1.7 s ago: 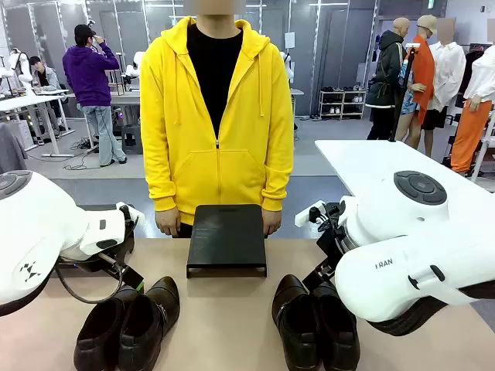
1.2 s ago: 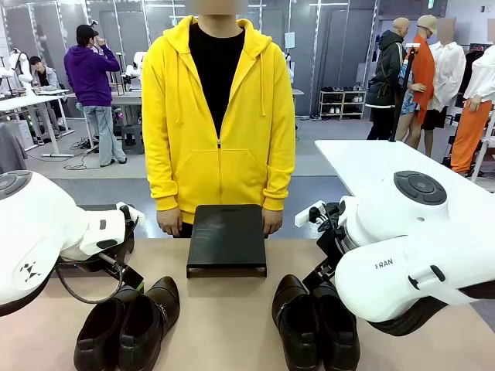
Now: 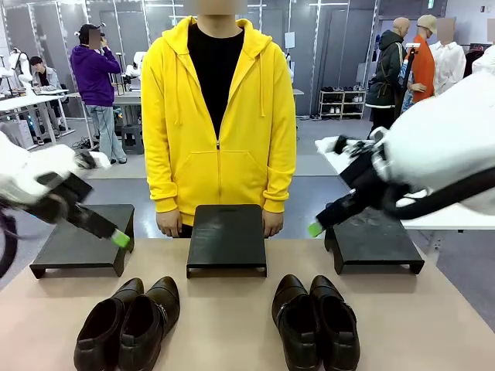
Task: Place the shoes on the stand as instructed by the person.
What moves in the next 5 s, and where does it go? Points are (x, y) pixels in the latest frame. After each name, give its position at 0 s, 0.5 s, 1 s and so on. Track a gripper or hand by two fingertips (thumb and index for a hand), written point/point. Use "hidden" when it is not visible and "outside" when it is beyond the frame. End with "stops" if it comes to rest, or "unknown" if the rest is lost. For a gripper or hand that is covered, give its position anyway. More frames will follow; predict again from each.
hand on the left: (180, 230)/(176, 237) (180, 231)/(176, 237) (179, 231)/(176, 237) (182, 230)/(179, 236) (165, 171)/(159, 181) (131, 156)/(115, 168) (117, 181)/(97, 201) (120, 188)/(101, 212) (126, 183)/(107, 204) (131, 177)/(113, 197) (133, 172)/(116, 191)
hand on the right: (264, 231)/(266, 237) (264, 231)/(266, 237) (264, 231)/(266, 237) (265, 231)/(267, 237) (270, 232)/(273, 238) (268, 231)/(270, 237) (263, 229)/(266, 236) (263, 229)/(266, 235) (272, 230)/(275, 237) (278, 231)/(282, 238) (282, 233)/(286, 239)
robot's left gripper: (125, 244)/(107, 234) outside/(4, 211) outside outside outside outside outside outside outside outside (89, 212)/(53, 219)
robot's right gripper: (334, 224)/(310, 233) (419, 216)/(414, 209) outside outside outside stops

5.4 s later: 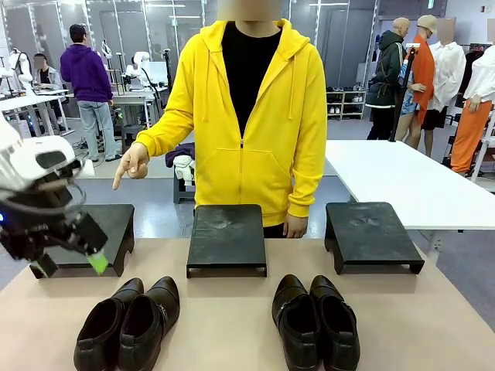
pair of black dress shoes: (128, 328) (128, 328) (128, 328) (128, 328) (128, 328) (127, 327) (126, 322) (113, 296) (67, 259) (63, 259) (53, 246)
hand on the left: (131, 170)/(114, 189) (133, 170)/(115, 189) (132, 171)/(115, 191) (131, 172)/(113, 191) (131, 172)/(113, 191) (131, 172)/(113, 191) (131, 173)/(113, 192) (131, 173)/(112, 192) (131, 172)/(113, 192) (131, 167)/(113, 188) (132, 160)/(113, 181)
robot's left gripper: (102, 267)/(57, 270) (124, 295)/(77, 302) (137, 309)/(91, 317) (147, 322)/(103, 329) (139, 343)/(114, 346) (131, 345)/(116, 346) (126, 339)/(122, 339) (113, 303)/(110, 303) (53, 268)/(49, 268) (52, 273)/(48, 273) (45, 265)/(42, 264)

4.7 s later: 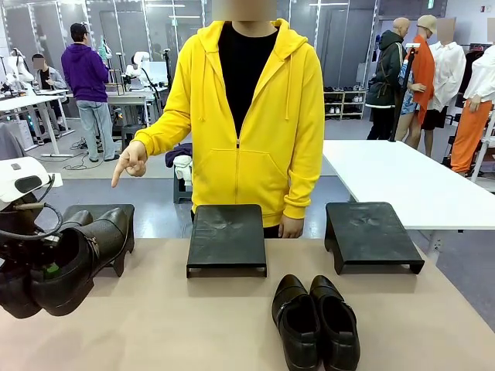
pair of black dress shoes: (61, 259) (47, 238) (60, 218) (77, 216) (82, 220) (82, 226) stops
hand on the left: (131, 165)/(113, 186) (133, 157)/(114, 178) (131, 151)/(112, 172) (129, 148)/(108, 169) (129, 148)/(109, 170) (131, 152)/(111, 174) (132, 154)/(112, 175) (147, 162)/(131, 173) (165, 191)/(155, 200) (184, 219)/(179, 226) (190, 231)/(187, 237)
robot's left gripper: (52, 273)/(48, 273) (42, 253)/(38, 253) (54, 229)/(51, 229) (73, 226)/(70, 226) (77, 230)/(74, 230) (84, 233)/(67, 232) (85, 227)/(66, 226) (89, 223)/(56, 221) (89, 224)/(56, 223) (89, 224)/(56, 223) (92, 215)/(60, 216)

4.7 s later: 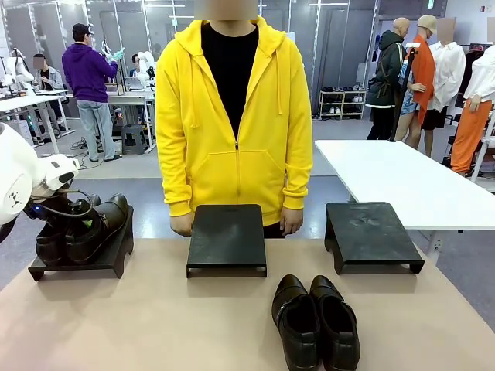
hand on the left: (191, 230)/(189, 237) (190, 232)/(187, 238) (188, 233)/(185, 239) (183, 233)/(179, 240) (181, 233)/(177, 240) (174, 233)/(171, 241) (172, 234)/(168, 242) (173, 234)/(169, 242) (181, 232)/(177, 240) (193, 230)/(189, 236) (193, 228)/(190, 234)
hand on the right: (282, 229)/(283, 235) (277, 228)/(279, 234) (273, 227)/(274, 233) (265, 227)/(266, 233) (273, 193)/(279, 202) (260, 156)/(269, 171) (228, 175)/(234, 195) (231, 174)/(238, 195) (235, 171)/(238, 192) (239, 168)/(241, 190) (241, 169)/(243, 190)
robot's left gripper: (89, 224)/(56, 222) (72, 209)/(42, 215) outside outside outside outside stops
robot's right gripper: outside outside outside outside outside outside outside outside (391, 207)/(367, 209) (345, 245)/(310, 260) (345, 302)/(306, 313)

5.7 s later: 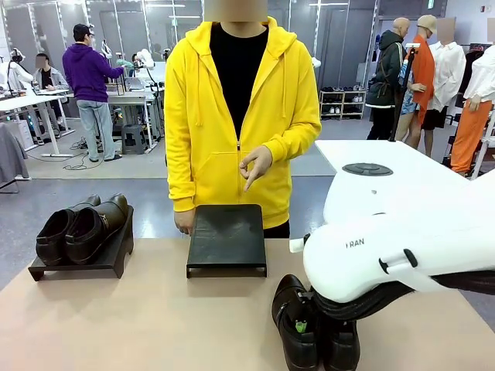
pair of black dress shoes: (316, 325) (316, 325) (316, 325) (318, 326) (317, 324) (318, 285) (283, 231) (248, 212) (230, 211) (225, 215) (226, 220)
hand on the right: (241, 169)/(245, 192) (241, 168)/(245, 190) (242, 167)/(246, 189) (242, 165)/(245, 186) (241, 162)/(244, 185) (242, 159)/(244, 182) (243, 155)/(246, 177) outside outside outside outside
robot's right gripper: (340, 323)/(300, 331) (324, 335)/(313, 337) (322, 334)/(318, 334) (322, 333)/(319, 334) (322, 333)/(319, 334) (326, 296)/(323, 296) (295, 229)/(292, 229) (246, 210)/(243, 209) (229, 213)/(227, 213) (224, 221)/(221, 221) (226, 227)/(224, 227)

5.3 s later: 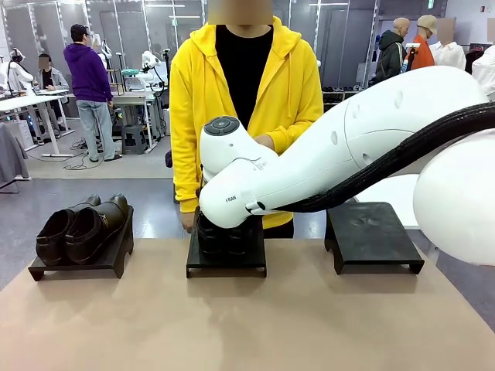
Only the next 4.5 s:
hand on the right: (242, 156)/(245, 178) outside outside outside (285, 226)/(286, 232) (282, 231)/(285, 236) stops
robot's right gripper: (226, 229)/(223, 229) (239, 223)/(209, 223) (238, 217)/(209, 217) (239, 215)/(207, 215) (239, 216)/(207, 216) (239, 215)/(207, 215) (251, 197)/(217, 188) (298, 205)/(271, 179) (405, 245)/(382, 208) (464, 244)/(444, 202)

